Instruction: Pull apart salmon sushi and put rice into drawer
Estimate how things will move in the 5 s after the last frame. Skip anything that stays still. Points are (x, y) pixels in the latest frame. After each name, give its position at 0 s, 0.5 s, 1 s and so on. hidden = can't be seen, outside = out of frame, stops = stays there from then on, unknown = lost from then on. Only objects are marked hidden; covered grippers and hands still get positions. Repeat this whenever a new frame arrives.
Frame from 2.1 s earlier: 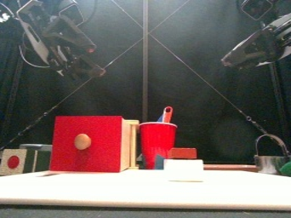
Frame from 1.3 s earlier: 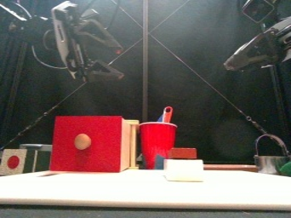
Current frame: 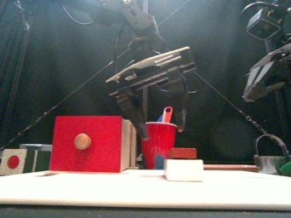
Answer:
red toy salmon slice: (183, 153) (183, 153) (183, 153) (183, 153) (181, 154) (185, 122) (188, 90) (182, 70) (161, 71) (157, 63) (166, 54)
white toy rice block: (184, 170) (184, 170) (184, 170) (184, 170) (183, 170) (189, 136) (194, 101) (189, 77) (170, 73) (165, 65) (175, 55)
robot's left gripper: (158, 121) (165, 126) (172, 136) (172, 137) (173, 140) (172, 137) (183, 77) (170, 62) (150, 71) (142, 66) (153, 54)
robot's right gripper: (258, 89) (260, 86) (260, 87) (263, 90) (264, 90) (265, 93) (267, 93) (253, 67) (230, 55) (215, 48) (202, 56)

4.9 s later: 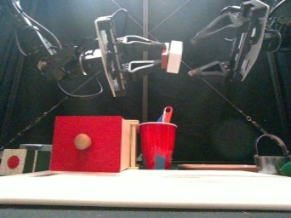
red toy salmon slice: (166, 56) (169, 46) (169, 46) (170, 46) (171, 51) (171, 50) (169, 52) (163, 56) (161, 69) (162, 100) (165, 126)
white toy rice block: (175, 57) (178, 44) (178, 46) (179, 45) (180, 52) (180, 51) (183, 52) (191, 55) (203, 66) (221, 91) (239, 127)
robot's left gripper: (151, 57) (154, 50) (154, 52) (154, 52) (155, 55) (155, 55) (155, 55) (143, 57) (147, 73) (156, 89) (155, 114)
robot's right gripper: (205, 54) (198, 48) (199, 44) (196, 44) (194, 45) (191, 47) (193, 46) (206, 47) (213, 58) (225, 75) (247, 121)

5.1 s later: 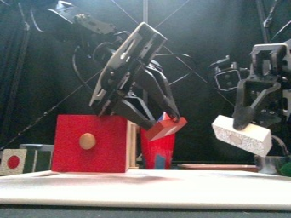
red toy salmon slice: (166, 129) (151, 131) (142, 146) (145, 167) (144, 172) stops
white toy rice block: (242, 136) (239, 143) (239, 154) (239, 169) stops
robot's left gripper: (156, 116) (143, 117) (138, 120) (140, 119) (150, 96) (132, 62) (96, 56) (94, 65) (94, 69) (101, 64) (101, 62)
robot's right gripper: (246, 126) (242, 128) (241, 133) (239, 131) (235, 116) (238, 45) (246, 40) (244, 48) (241, 57) (243, 58) (246, 78)

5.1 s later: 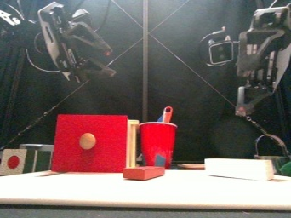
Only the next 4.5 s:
white toy rice block: (239, 169) (239, 169) (239, 169) (239, 169) (234, 164) (186, 117) (129, 102) hidden hidden hidden
robot's left gripper: (101, 62) (102, 63) (89, 65) (79, 67) (77, 69) (77, 69) (69, 85) (61, 87) stops
robot's right gripper: (246, 86) (253, 106) (250, 130) (240, 149) (237, 150) (185, 98) (126, 90) (114, 102) (113, 106) (126, 81)

